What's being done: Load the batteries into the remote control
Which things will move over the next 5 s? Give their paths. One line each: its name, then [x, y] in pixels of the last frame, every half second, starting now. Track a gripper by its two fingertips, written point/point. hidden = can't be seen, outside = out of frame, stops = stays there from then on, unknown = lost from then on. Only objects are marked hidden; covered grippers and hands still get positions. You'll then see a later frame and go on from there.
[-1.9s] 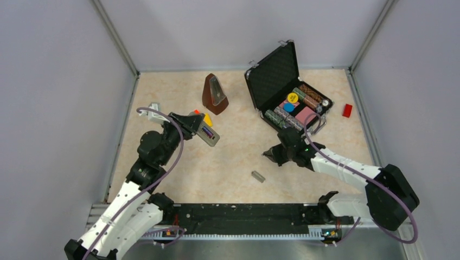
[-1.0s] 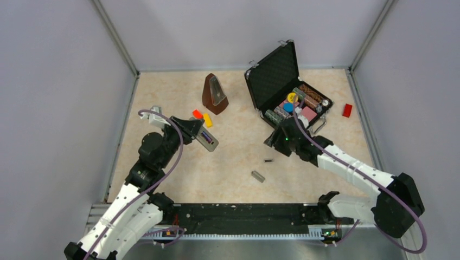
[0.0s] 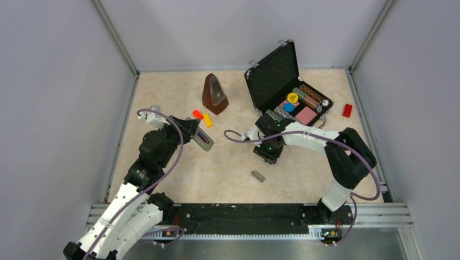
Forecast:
grey remote control: [201, 136] [201, 135] [205, 134] [227, 135] [250, 137] [254, 141] [254, 144] [253, 144] [253, 142] stops
small dark battery: [268, 160] hidden [257, 147] [254, 141] [254, 143] [256, 145] [256, 147] [256, 149] [255, 145] [255, 141] [253, 141]
robot's left gripper: [194, 121]/[198, 119] [195, 120]/[198, 118] [196, 120]/[199, 118] [231, 122]/[233, 120] [259, 125]/[259, 123] [262, 129]/[262, 128] [262, 132]/[262, 131] [260, 134]/[261, 132] [263, 129]/[263, 127] stops
robot's right gripper: [270, 163]/[273, 157] [269, 161]/[270, 160] [264, 155]/[265, 154] [257, 146]/[257, 146] [256, 151]/[256, 151] [255, 153]/[255, 153] [254, 152]/[256, 152] [253, 145]/[262, 148] [256, 152]/[267, 149] [251, 148]/[257, 145] [251, 146]/[255, 146]

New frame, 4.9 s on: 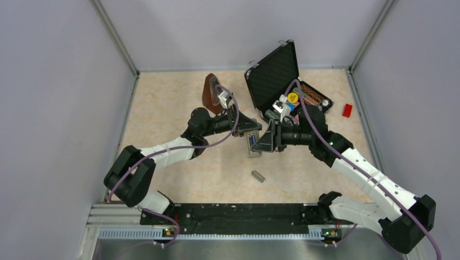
grey remote control: [252, 139] [250, 140] [250, 142] [249, 143] [248, 142] [234, 140] [221, 142] [209, 146] [207, 147] stops
small dark battery: [254, 141] [252, 142] [252, 145] [252, 148] [251, 147] [238, 144] [225, 145] [213, 149] [211, 149] stops
grey battery cover: [258, 176] [258, 176] [258, 176] [258, 176] [258, 176] [258, 176] [258, 176] [258, 176] [261, 173] [266, 168] [267, 166]
robot's left gripper: [262, 128]/[262, 125] [260, 129]/[261, 127] [261, 131]/[262, 130] [260, 132]/[261, 131] [259, 131]/[260, 130] [241, 125]/[243, 124] [215, 129]/[218, 128] [207, 132]/[210, 130] [205, 132]/[208, 131] [204, 135]/[207, 133] [203, 136]/[207, 135]
robot's right gripper: [252, 147]/[255, 146] [250, 147]/[253, 147] [248, 139]/[253, 140] [249, 140]/[251, 141] [247, 138]/[253, 139] [255, 140]/[264, 140] [253, 172]/[265, 167] [252, 175]/[261, 168] [258, 171]/[261, 169] [271, 162]/[274, 164] [271, 161]/[275, 168]

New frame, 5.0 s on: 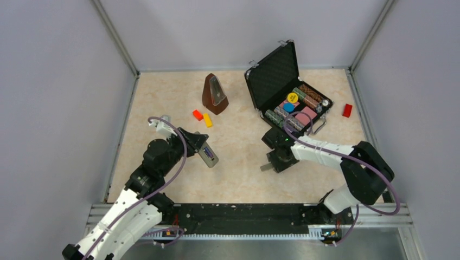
grey remote control: [206, 150] [205, 151] [203, 150] [201, 149] [198, 146] [200, 145] [212, 143] [220, 140] stops
small dark battery: [209, 152] [208, 153] [207, 152] [204, 151] [202, 148] [203, 147] [215, 145] [224, 143] hidden hidden hidden
grey battery cover: [267, 166] [267, 166] [267, 166] [267, 166] [266, 164] [262, 158] [254, 139] [243, 132] [231, 139] [225, 144] [224, 145]
robot's left gripper: [203, 136]/[207, 135] [202, 137]/[206, 136] [201, 135]/[204, 134] [197, 135]/[201, 134] [194, 132]/[197, 130] [196, 132]/[199, 130] [210, 129]/[213, 128] [225, 125]/[227, 124] [225, 125]/[227, 125] [224, 127]/[226, 126] [222, 129]/[225, 128]
robot's right gripper: [271, 161]/[275, 168] [269, 141]/[279, 144] [267, 163]/[270, 154] [271, 170]/[271, 161] [269, 165]/[269, 162] [266, 162]/[266, 159] [257, 145]/[258, 144] [243, 138]/[245, 137] [232, 149]/[234, 149] [228, 146]/[230, 145] [227, 149]/[229, 148]

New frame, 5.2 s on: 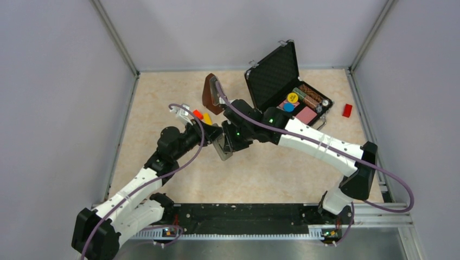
robot's left gripper: [222, 129]/[225, 128] [222, 130]/[225, 129] [223, 131]/[225, 130] [223, 131]/[226, 130] [226, 131]/[228, 131] [226, 132]/[228, 132] [223, 131]/[225, 130] [224, 130]/[226, 129] [232, 133]/[233, 134] [233, 135]/[233, 136] [217, 132]/[229, 129]
robot's right gripper: [226, 150]/[229, 149] [226, 150]/[229, 149] [226, 152]/[228, 151] [225, 152]/[228, 151] [226, 153]/[229, 152] [226, 153]/[230, 152] [222, 151]/[233, 148] [225, 145]/[240, 139] [221, 152]/[231, 144] [224, 153]/[225, 152] [229, 150]/[231, 149]

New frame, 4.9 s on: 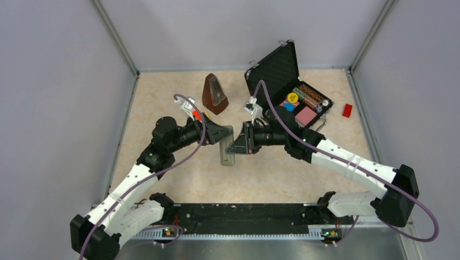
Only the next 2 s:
grey remote control: [227, 146] [236, 153] [244, 164] [249, 164] [249, 164]
grey battery cover: [227, 151] [237, 158] [245, 167] [250, 167] [250, 167]
robot's left gripper: [222, 131]/[232, 130] [194, 134]/[209, 126] [193, 136]/[209, 129] [185, 139]/[202, 132] [169, 152]/[189, 147]
robot's right gripper: [228, 150]/[229, 149] [239, 161]/[241, 161] [245, 166]/[248, 166] [250, 165]/[262, 164] [281, 145]/[302, 149]

